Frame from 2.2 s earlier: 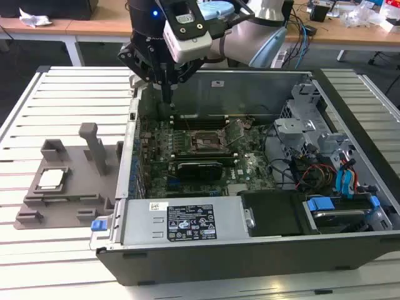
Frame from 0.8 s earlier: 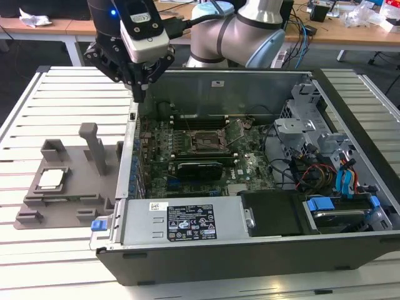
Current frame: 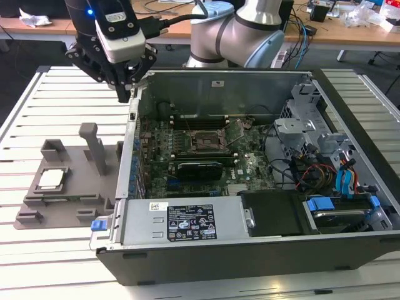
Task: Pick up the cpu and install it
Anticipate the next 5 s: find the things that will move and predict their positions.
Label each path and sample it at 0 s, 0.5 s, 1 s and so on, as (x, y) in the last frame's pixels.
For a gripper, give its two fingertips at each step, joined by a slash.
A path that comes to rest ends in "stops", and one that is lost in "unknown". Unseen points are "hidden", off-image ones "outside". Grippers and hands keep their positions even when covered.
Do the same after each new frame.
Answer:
gripper: (128, 102)/(128, 102) (120, 102)/(120, 102) (111, 102)/(110, 102) (104, 102)/(104, 102) (99, 102)/(99, 102) (91, 102)/(91, 102) (82, 102)/(82, 102) (73, 103)/(72, 103) (64, 103)/(64, 103) (53, 103)/(52, 103) (44, 103)/(44, 103)

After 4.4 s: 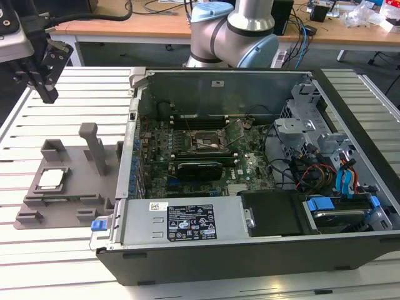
gripper: (54, 103)/(54, 103) (47, 103)/(46, 103) (37, 103)/(37, 103) (30, 103)/(30, 103) (19, 104)/(19, 104) (12, 104)/(11, 104) (4, 104)/(4, 104) outside outside stops

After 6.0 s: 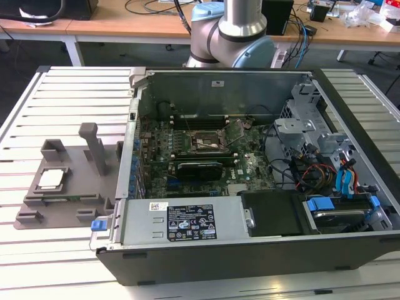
gripper: outside (3, 102)/outside (3, 104)/outside outside outside (1, 108)/outside (2, 108)/outside (3, 110)/outside (5, 113)/outside (6, 114)/outside (7, 116)/outside

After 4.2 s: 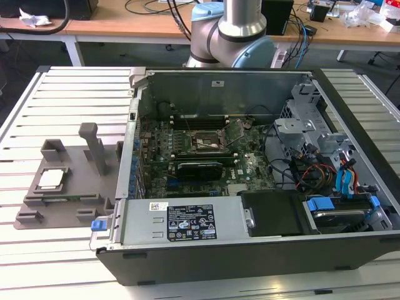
gripper: (5, 113)/outside (6, 115)/outside (8, 117)/outside (9, 119)/outside (10, 120)/outside (11, 122)/outside (12, 123)/outside (13, 125)/outside (14, 126)/outside stops

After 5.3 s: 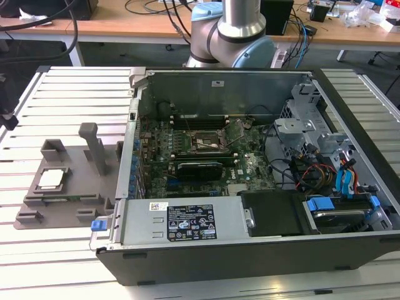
gripper: (17, 129)/outside (18, 131)/outside (19, 132)/outside (20, 134)/outside (20, 135)/outside (21, 136)/outside (22, 137)/outside (23, 139)/outside (25, 141)/outside (26, 142)/(0, 142) (27, 143)/(1, 143)

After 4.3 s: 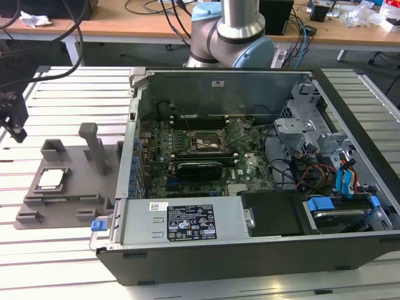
gripper: (25, 141)/outside (26, 143)/(1, 142) (29, 147)/(4, 147) (30, 149)/(6, 149) (31, 150)/(7, 150) (32, 151)/(8, 151) (33, 152)/(9, 152) (35, 153)/(11, 153) (44, 154)/(20, 153) (48, 155)/(25, 154) (51, 155)/(27, 155)

